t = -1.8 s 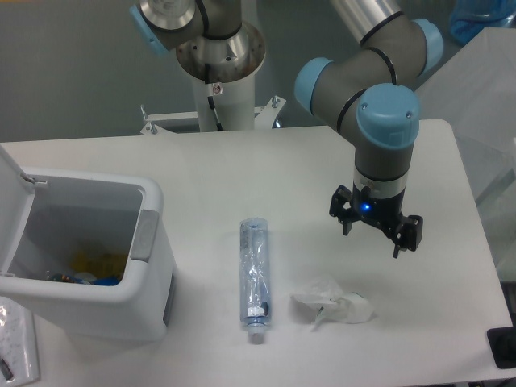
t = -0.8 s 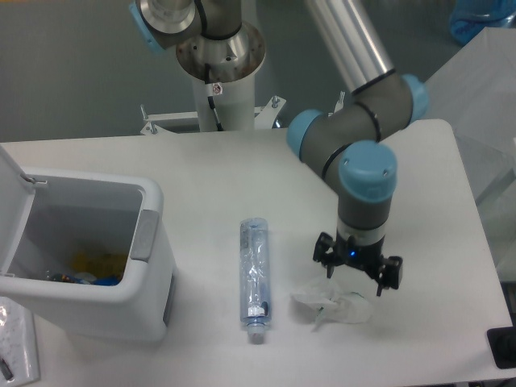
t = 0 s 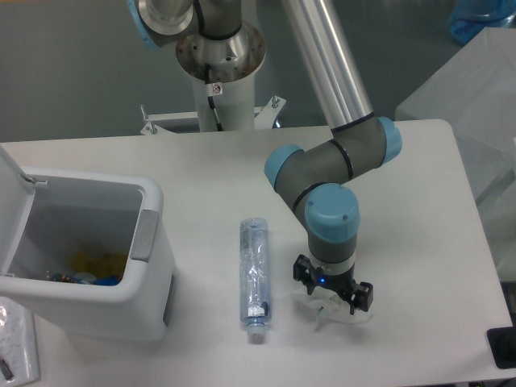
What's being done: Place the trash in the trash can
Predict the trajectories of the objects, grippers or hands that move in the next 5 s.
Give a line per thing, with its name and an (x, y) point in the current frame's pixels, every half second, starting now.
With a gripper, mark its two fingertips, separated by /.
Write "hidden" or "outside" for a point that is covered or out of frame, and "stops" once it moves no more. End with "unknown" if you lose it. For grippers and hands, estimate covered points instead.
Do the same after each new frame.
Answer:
crumpled white plastic wrapper: (333, 303) (307, 318) (313, 333) (258, 329) (198, 315) (134, 286) (69, 258) (94, 263) (109, 266) stops
gripper: (354, 311)/(313, 292) (318, 310)/(318, 310) (328, 324)/(328, 324) (298, 332)/(298, 332) (210, 303)/(207, 302) (101, 251)/(98, 250) (110, 252)/(49, 218) (119, 250)/(57, 217) (242, 300)/(182, 279) (293, 331)/(240, 323) (290, 345)/(242, 342)

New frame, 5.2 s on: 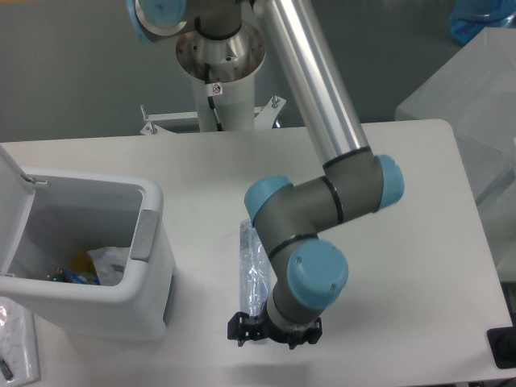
clear plastic bottle: (255, 278) (255, 278) (255, 278) (257, 279) (258, 285) (264, 306) (257, 313) (218, 293) (158, 259) (101, 234) (95, 246)
gripper: (289, 346)/(242, 343) (283, 337)/(238, 335) (272, 334)/(240, 332) (264, 333)/(249, 332) (264, 337)/(252, 336) (270, 374)/(256, 372) (278, 376)/(268, 374) (222, 338)/(211, 333) (155, 292)/(143, 285) (64, 254)/(51, 245) (31, 266)/(20, 256)

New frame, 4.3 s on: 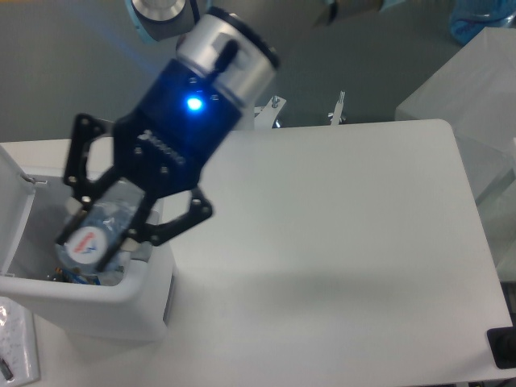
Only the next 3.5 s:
clear plastic bottle: (102, 230) (97, 242) (91, 254) (87, 258) stops
gripper: (87, 253)/(74, 244) (43, 264)/(31, 255) (32, 269)/(17, 256) (62, 282)/(26, 244) (174, 298)/(117, 252) (327, 293)/(268, 259) (396, 283)/(337, 269) (402, 267)/(348, 246)

